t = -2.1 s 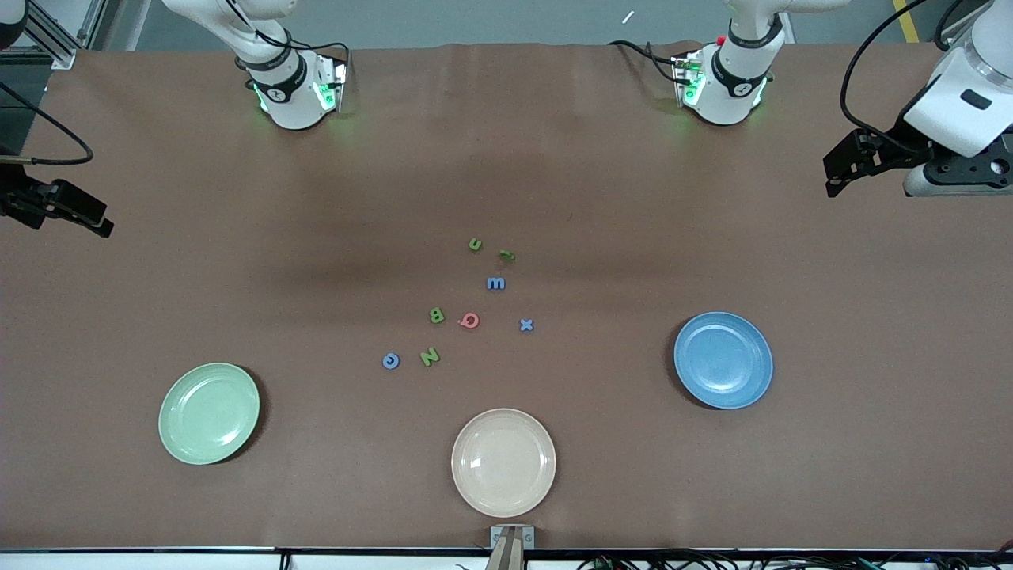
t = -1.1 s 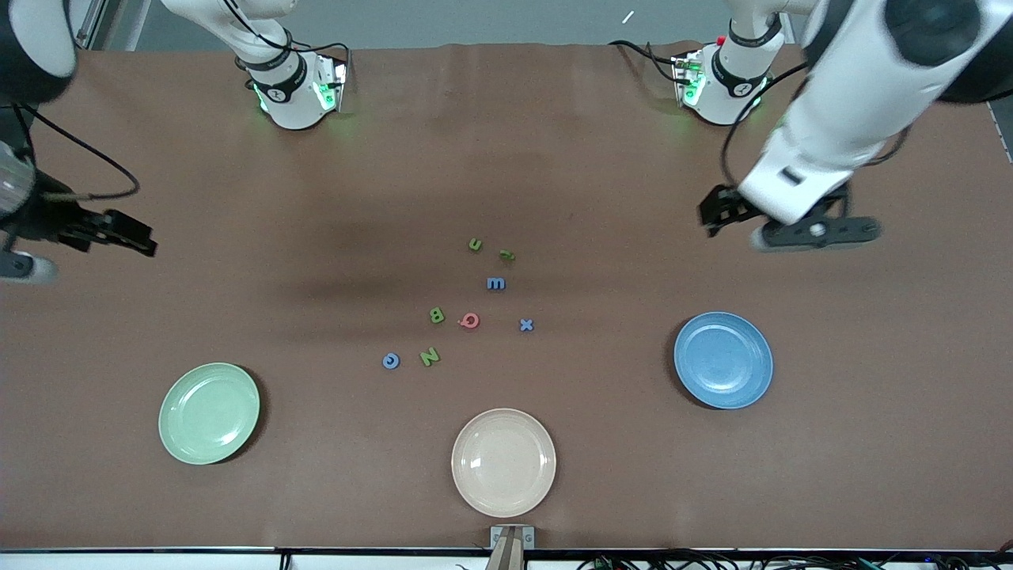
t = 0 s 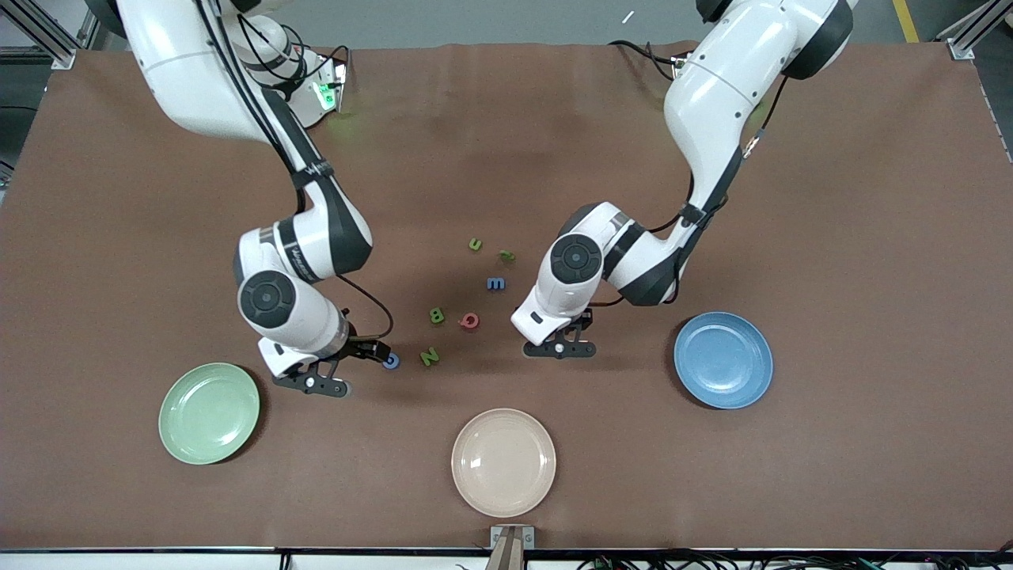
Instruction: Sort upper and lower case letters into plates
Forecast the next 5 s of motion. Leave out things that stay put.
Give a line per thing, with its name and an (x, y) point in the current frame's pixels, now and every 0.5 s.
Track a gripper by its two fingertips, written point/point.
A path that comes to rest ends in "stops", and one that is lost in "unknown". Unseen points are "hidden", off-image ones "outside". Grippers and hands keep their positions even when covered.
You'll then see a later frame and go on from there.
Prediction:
blue letter G: (389, 361) hidden hidden hidden (274, 411) (247, 417) (238, 424) stops
robot's left gripper: (530, 330)/(563, 330) (516, 327)/(545, 326) (518, 323)/(537, 323) (520, 326)/(532, 326) (623, 367)/(637, 367) (717, 366)/(731, 366) (673, 355)/(713, 354) (572, 313)/(614, 311) (510, 297)/(544, 293) (486, 292)/(515, 287) (483, 287)/(509, 283)
robot's right gripper: (335, 349)/(379, 357) (367, 357)/(405, 368) (385, 357)/(408, 363) (373, 366)/(388, 369) (250, 409)/(268, 407) (202, 429)/(241, 418) (304, 388)/(348, 388) (382, 350)/(424, 346) (409, 326)/(448, 319) (422, 318)/(447, 313) (420, 322)/(431, 320)

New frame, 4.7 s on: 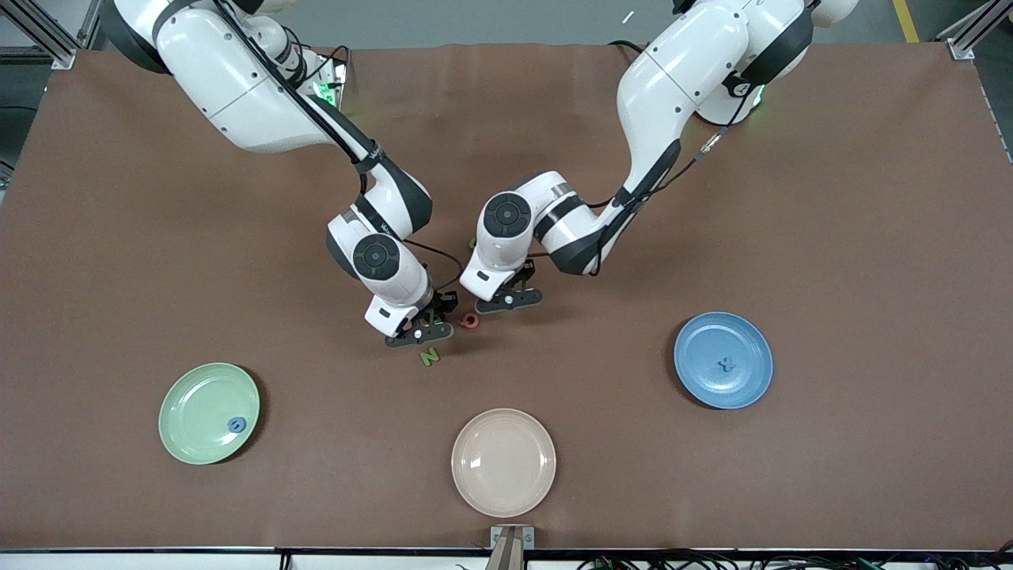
robot's left gripper: (482, 288)/(509, 284) (482, 285)/(507, 281) (483, 282)/(504, 278) (486, 283)/(503, 281) (554, 325)/(572, 319) (695, 360)/(715, 355) (725, 355)/(749, 349) (663, 343)/(707, 331) (552, 292)/(590, 271) (499, 269)/(524, 242) (499, 272)/(515, 246)
robot's right gripper: (428, 317)/(440, 314) (378, 348)/(391, 346) (246, 396)/(260, 391) (200, 418)/(223, 408) (256, 404)/(303, 394) (358, 365)/(399, 375) (402, 351)/(440, 366) (410, 349)/(442, 362) (418, 355)/(435, 361) (343, 382)/(362, 388) (253, 395)/(273, 396)

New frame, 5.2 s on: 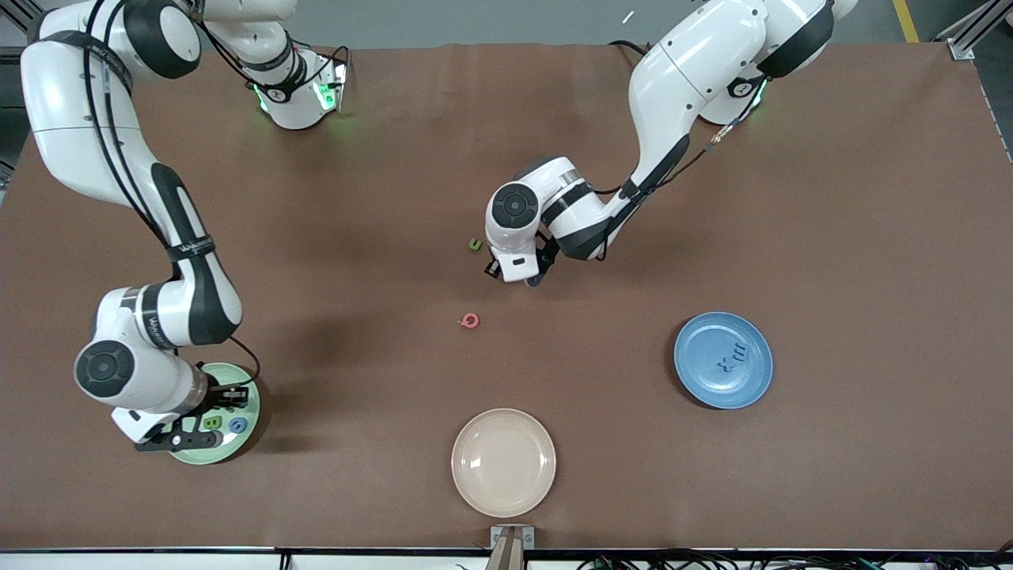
red letter Q: (469, 320) (469, 320) (469, 320) (469, 320) hidden hidden (469, 320) hidden hidden hidden (231, 416)
robot's left gripper: (497, 268)/(511, 244) (503, 260)/(505, 256) (558, 308)/(561, 305) (681, 363)/(685, 360) (706, 367)/(721, 359) (644, 360)/(684, 342) (587, 332)/(627, 315) (590, 334)/(629, 316) (586, 333)/(625, 315) (531, 295)/(573, 285) (478, 259)/(516, 261)
robot's right gripper: (219, 405)/(240, 404) (205, 414)/(245, 409) (285, 393)/(326, 392) (384, 351)/(422, 362) (441, 324)/(476, 339) (453, 311)/(486, 326) (457, 312)/(485, 324) (465, 318)/(479, 324) (398, 349)/(413, 354) (262, 384)/(279, 385) (207, 412)/(234, 408)

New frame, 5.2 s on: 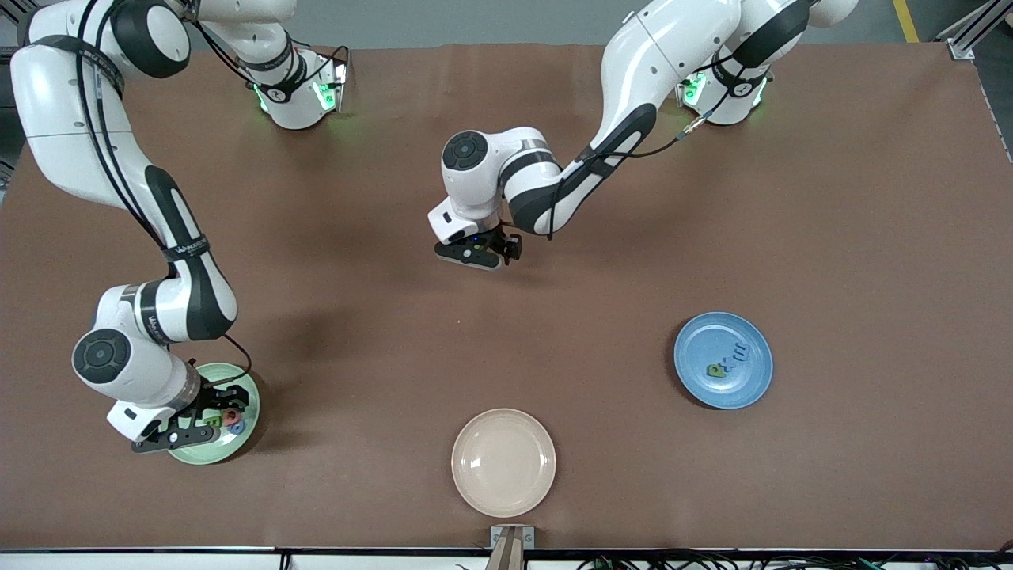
green letter u: hidden hidden (473, 245) hidden hidden hidden hidden hidden (714, 352) stops
robot's left gripper: (472, 254)/(506, 261) (456, 240)/(482, 250) (462, 242)/(483, 250) (468, 244)/(478, 248) (504, 289)/(515, 291) (609, 356)/(622, 354) (672, 365)/(684, 360) (714, 360)/(726, 354) (710, 373)/(750, 353) (752, 356)/(807, 338) (768, 301)/(832, 289)
robot's right gripper: (201, 415)/(239, 408) (164, 417)/(217, 404) (102, 350)/(162, 341) (37, 274)/(105, 268) (20, 218)/(87, 217) (35, 210)/(101, 212) (16, 210)/(86, 211) (25, 207)/(94, 208) (29, 210)/(96, 211) (30, 218)/(98, 219) (12, 215)/(80, 218)

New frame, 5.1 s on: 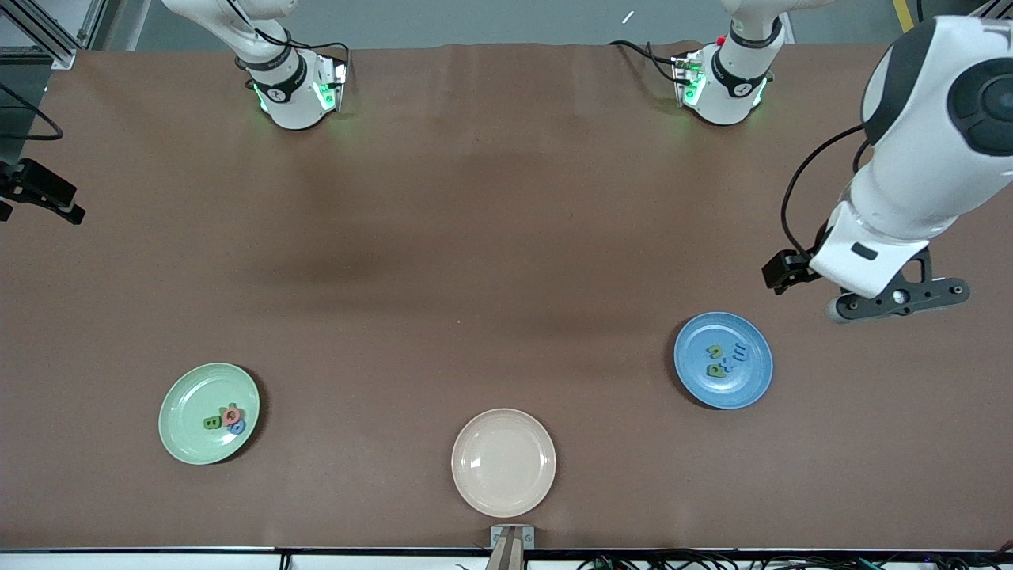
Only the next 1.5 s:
robot's left gripper: (777, 291)/(842, 280) (825, 253)/(902, 249) (861, 224)/(939, 224) (850, 216)/(926, 217)
robot's right gripper: (13, 216)/(80, 219) (13, 218)/(80, 221) (28, 229)/(94, 231) (26, 230)/(92, 232)

